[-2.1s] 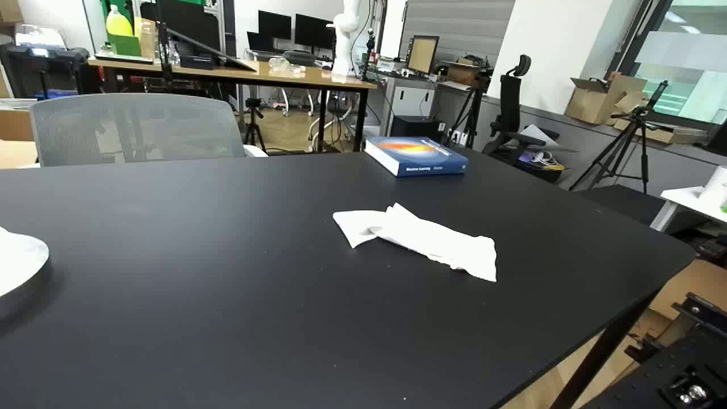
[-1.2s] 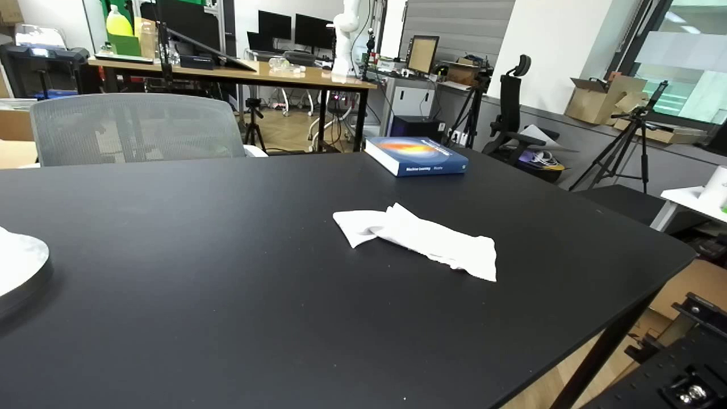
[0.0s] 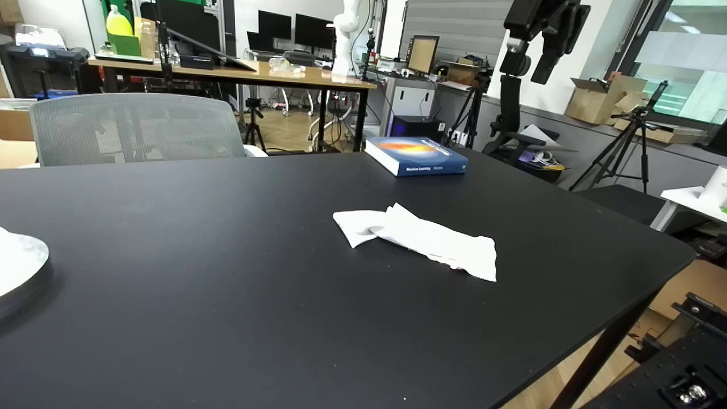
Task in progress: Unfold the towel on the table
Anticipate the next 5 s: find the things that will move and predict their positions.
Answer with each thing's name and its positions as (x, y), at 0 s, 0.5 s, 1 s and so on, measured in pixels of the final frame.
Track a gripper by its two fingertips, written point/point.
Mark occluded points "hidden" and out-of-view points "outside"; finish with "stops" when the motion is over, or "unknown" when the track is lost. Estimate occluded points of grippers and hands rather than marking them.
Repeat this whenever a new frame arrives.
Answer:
white towel: (418, 239) (418, 239) (418, 239) (418, 239) (418, 239) (418, 239) (418, 239) (418, 239) (418, 239) (413, 237) (385, 220)
gripper: (536, 81)/(509, 73) (526, 84)/(498, 84) (490, 136)/(466, 146) (479, 173)/(456, 186) (473, 166)/(450, 184) (450, 178)/(428, 198) (428, 188)/(404, 207) (415, 196)/(394, 210) (403, 206)/(395, 211) (384, 208)/(384, 209) (371, 168)/(371, 168)

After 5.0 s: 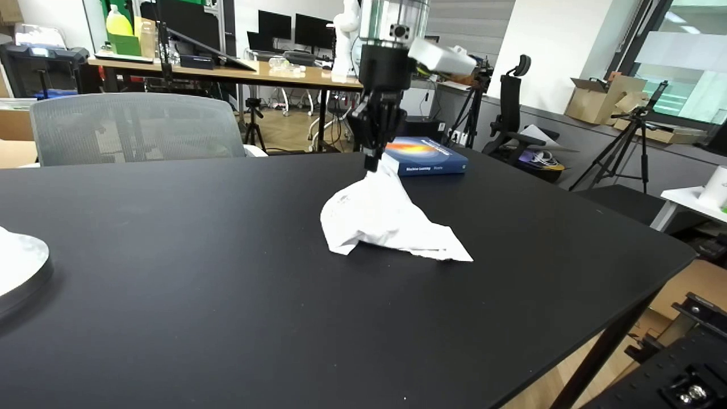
white towel: (385, 220) (392, 209) (400, 212) (419, 223) (421, 232) (420, 236) (418, 239) (415, 243) stops
gripper: (371, 168)/(371, 168) (375, 126)/(375, 126) (396, 109)/(396, 109) (436, 131)/(435, 131) (451, 158)/(450, 158) (448, 171)/(448, 171) (455, 179)/(440, 180) (442, 169)/(405, 172) (432, 189)/(387, 195) (441, 212)/(394, 221) (446, 227)/(404, 239)

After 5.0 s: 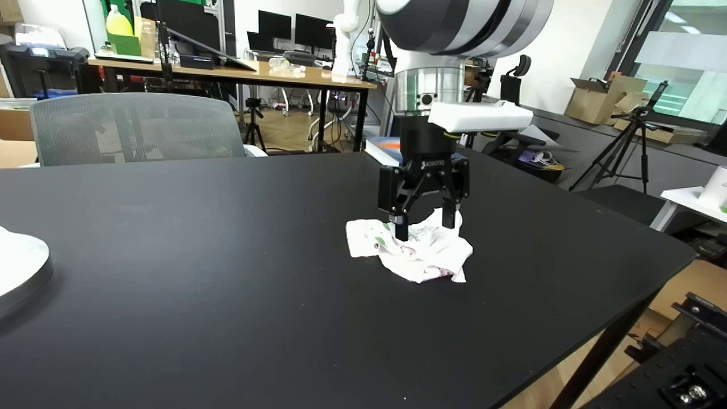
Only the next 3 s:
white towel: (415, 244) (415, 245) (415, 245) (412, 240) (408, 231) stops
gripper: (446, 227)/(404, 239) (440, 244)/(418, 252) (429, 245)/(428, 245) (423, 220)/(423, 221) (417, 169)/(416, 170) (421, 165)/(420, 165) (422, 168)/(408, 175)

